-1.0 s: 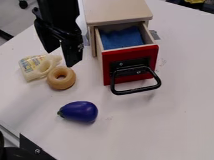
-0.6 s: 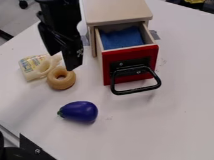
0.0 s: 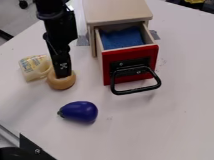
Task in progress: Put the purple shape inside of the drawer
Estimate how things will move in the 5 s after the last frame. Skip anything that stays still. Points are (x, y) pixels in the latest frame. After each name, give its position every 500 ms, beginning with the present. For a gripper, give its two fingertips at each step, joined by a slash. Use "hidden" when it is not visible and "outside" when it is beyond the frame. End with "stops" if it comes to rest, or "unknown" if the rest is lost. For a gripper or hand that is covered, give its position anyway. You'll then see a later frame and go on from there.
purple toy eggplant: (79, 112) (79, 112) (79, 112) (79, 112) (79, 112) (79, 112) (79, 113) (84, 99) (89, 85) (98, 62) (111, 40)
black robot gripper: (64, 76)/(60, 58) (55, 98)/(60, 77) (57, 116)/(66, 93) (62, 117)/(70, 94) (68, 118)/(74, 95) (75, 120)/(80, 98) (77, 126)/(82, 104) (82, 113)/(86, 93) (87, 100)/(90, 82) (97, 77)/(99, 61) (111, 54)/(111, 40)

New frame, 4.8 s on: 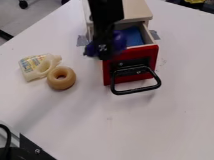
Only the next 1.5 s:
purple toy eggplant: (106, 44) (117, 35) (123, 32) (128, 29)
black robot gripper: (106, 59)/(106, 45) (117, 49)/(116, 35) (123, 44)/(122, 32) (130, 40)/(128, 28)

